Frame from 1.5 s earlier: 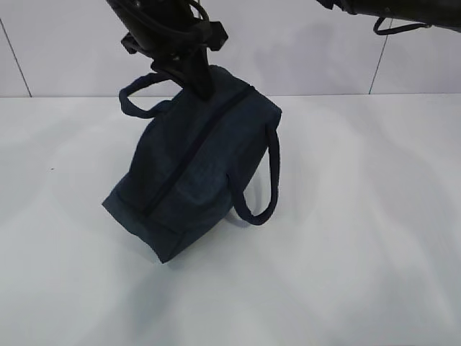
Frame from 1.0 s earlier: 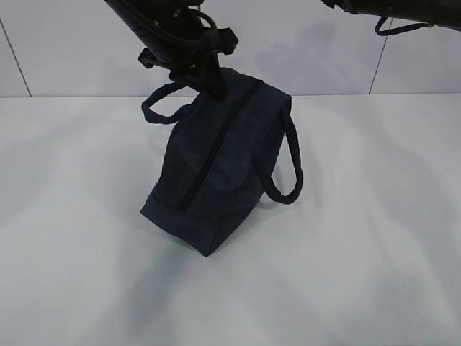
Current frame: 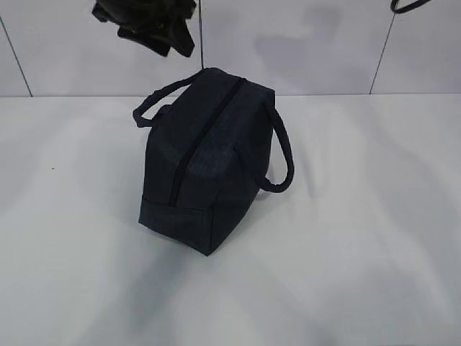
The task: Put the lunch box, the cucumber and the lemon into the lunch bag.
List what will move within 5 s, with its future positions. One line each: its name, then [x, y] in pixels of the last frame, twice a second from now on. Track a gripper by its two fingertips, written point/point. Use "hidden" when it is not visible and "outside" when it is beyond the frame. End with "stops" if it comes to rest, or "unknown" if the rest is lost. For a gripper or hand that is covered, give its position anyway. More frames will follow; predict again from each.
robot's left gripper: [172, 55]/[191, 55] outside outside outside stops

